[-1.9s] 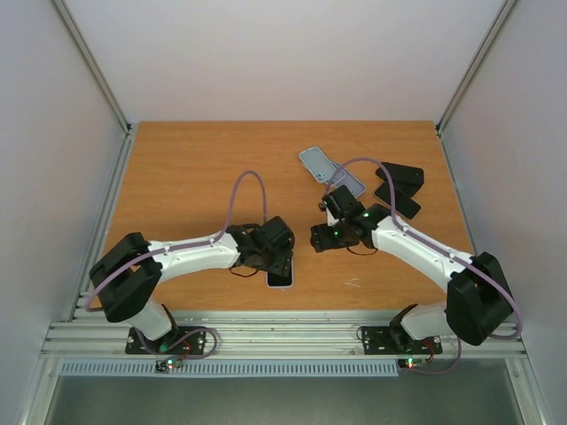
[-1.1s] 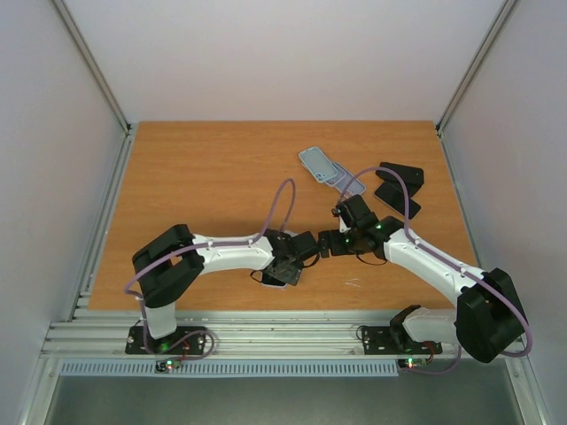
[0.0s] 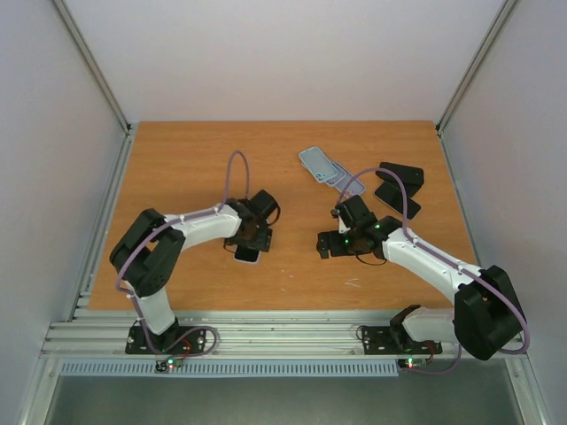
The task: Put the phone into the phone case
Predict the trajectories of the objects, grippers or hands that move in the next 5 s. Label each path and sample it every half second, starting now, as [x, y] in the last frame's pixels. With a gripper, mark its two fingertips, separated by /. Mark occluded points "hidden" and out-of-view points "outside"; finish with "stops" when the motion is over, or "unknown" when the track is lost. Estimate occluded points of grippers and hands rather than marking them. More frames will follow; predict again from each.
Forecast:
phone in lavender case: [251, 240] [244, 234] [244, 234] [243, 233] [233, 228] [213, 213] stops
robot's left gripper: [239, 239]/[265, 244] [218, 209]/[244, 212] [231, 221]/[259, 230] [235, 227]/[262, 238] [223, 219]/[246, 224] [203, 207]/[227, 209] [198, 192]/[229, 192] [178, 186]/[213, 185] [174, 203]/[209, 206] stops
robot's right gripper: [318, 254]/[343, 240] [317, 256]/[342, 241] [317, 256]/[342, 242] [317, 258]/[341, 243] [317, 258]/[341, 243] [317, 258]/[341, 243] [315, 244]/[340, 228] [317, 213]/[341, 199] [330, 178]/[344, 173] [332, 170]/[338, 168] [331, 172]/[333, 171]

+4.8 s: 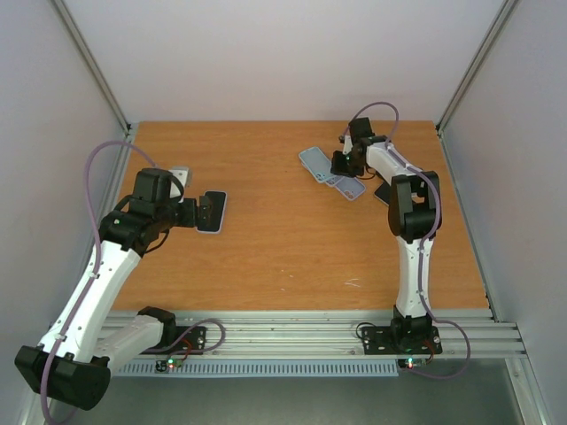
light blue phone case: [318, 165] [319, 163] [324, 160] [297, 186] [271, 225] [263, 233] [265, 234] [263, 232] [267, 225] [275, 221] [276, 218]
robot's left gripper: [177, 202]/[212, 205] [181, 203]/[214, 207] [189, 205]/[221, 209] [204, 199]/[233, 202] [227, 206]/[246, 207] [242, 217]/[250, 216] [249, 219]/[249, 219] [245, 223]/[245, 223] [247, 223]/[247, 223] [254, 224]/[255, 223] [258, 223]/[258, 222]
robot's right gripper: [330, 171]/[335, 170] [332, 172]/[333, 172] [339, 172]/[339, 172] [320, 196]/[320, 196] [297, 226]/[297, 226] [288, 231]/[288, 231] [289, 234]/[289, 232] [296, 225]/[307, 210] [293, 242]/[314, 232] [280, 233]/[299, 228] [276, 229]/[287, 226]

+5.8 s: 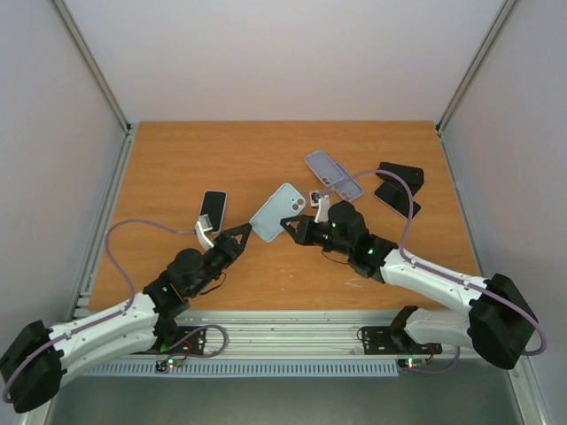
light blue phone case: [278, 212] [280, 218] [283, 240] [282, 244] stops
robot's left gripper: [247, 230]/[251, 226] [233, 239]/[249, 238] [227, 243]/[255, 247] [221, 246]/[249, 246] [221, 249]/[249, 248] [221, 249]/[249, 248] [222, 250]/[250, 249] [224, 252]/[252, 252] stops
robot's right gripper: [281, 224]/[283, 223] [287, 227]/[288, 226] [291, 245]/[292, 244] [289, 247]/[291, 246] [291, 240]/[297, 235] [334, 203]/[355, 197] [385, 183]/[412, 188] [399, 177]/[423, 186] [393, 184]/[417, 193] [380, 199]/[404, 207] [370, 212]/[398, 210]

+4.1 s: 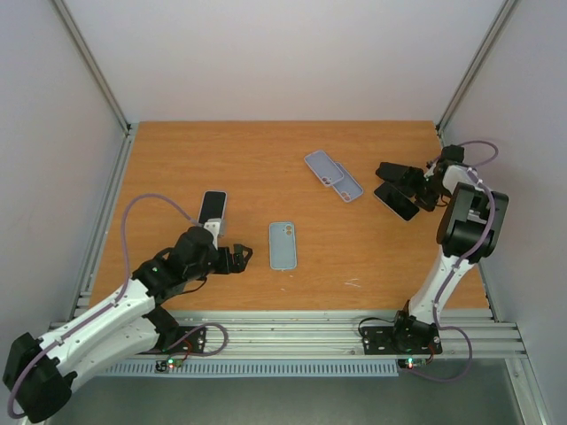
black phone: [396, 201] [390, 203] [387, 204] [384, 205] [373, 215] [355, 230] [322, 235] [296, 240] [285, 237] [282, 234] [276, 233]
robot's left gripper: [225, 251]/[252, 252] [226, 252]/[253, 253] [226, 252]/[253, 254] [227, 254]/[253, 255] [230, 257]/[256, 257] [239, 259]/[263, 257] [253, 252]/[275, 247] [267, 239]/[284, 234] [277, 236]/[284, 234] [277, 233]/[278, 233] [270, 230]/[271, 230]
robot's right gripper: [391, 188]/[414, 197] [377, 203]/[402, 208] [370, 214]/[397, 211] [370, 215]/[391, 212] [363, 231]/[384, 228] [342, 241]/[363, 239] [309, 249]/[329, 243] [285, 258]/[304, 248] [275, 256]/[294, 245] [273, 254]/[291, 243] [272, 251]/[290, 233]

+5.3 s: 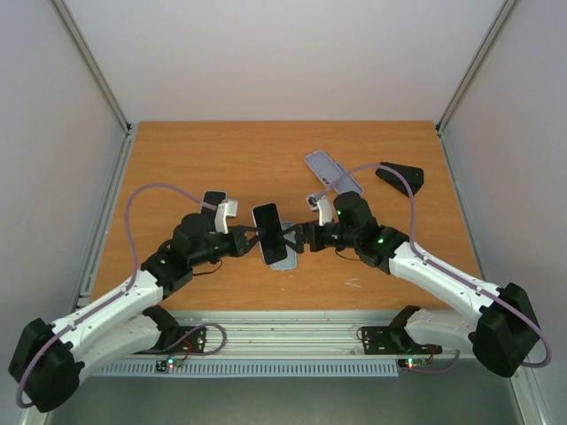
black phone: [269, 234] [274, 234] [277, 234] [277, 233] [285, 233] [289, 239] [287, 243] [283, 242] [278, 242] [275, 244] [274, 248]
robot's left gripper: [264, 231]/[265, 231] [268, 236]/[269, 236] [269, 231]/[270, 232] [268, 229]/[268, 230] [252, 235]/[263, 233] [248, 247]/[265, 242] [256, 247]/[273, 241] [262, 251]/[277, 244] [270, 252]/[282, 246] [268, 254]/[280, 249] [266, 259]/[279, 255]
robot's right gripper: [280, 245]/[296, 226] [282, 242]/[288, 225] [282, 240]/[283, 234] [282, 237]/[283, 235] [289, 237]/[290, 236] [292, 244]/[293, 244] [289, 242]/[290, 241] [286, 244]/[288, 244] [281, 244]/[282, 244] [278, 247]/[279, 247] [275, 250]/[276, 250]

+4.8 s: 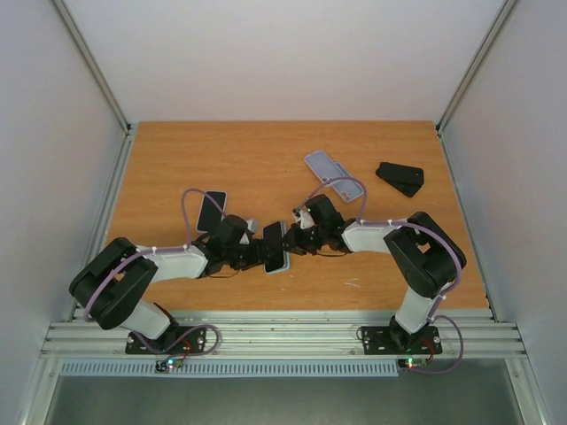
light blue phone case: [276, 249] [276, 251] [284, 257] [290, 260] stops
black phone: [274, 247] [275, 250] [284, 256] [290, 259] stops
robot's left gripper: [266, 259]/[279, 255] [265, 262]/[278, 258] [267, 260]/[279, 258] [267, 264]/[279, 262] [271, 271]/[282, 269] [274, 275]/[283, 274] stops
robot's right gripper: [276, 250]/[277, 250] [277, 253]/[280, 253] [283, 264]/[292, 261] [290, 265]/[304, 258] [300, 279]/[306, 276] [299, 279]/[299, 279] [294, 279]/[294, 279] [303, 279]/[305, 278] [299, 280]/[301, 279] stops

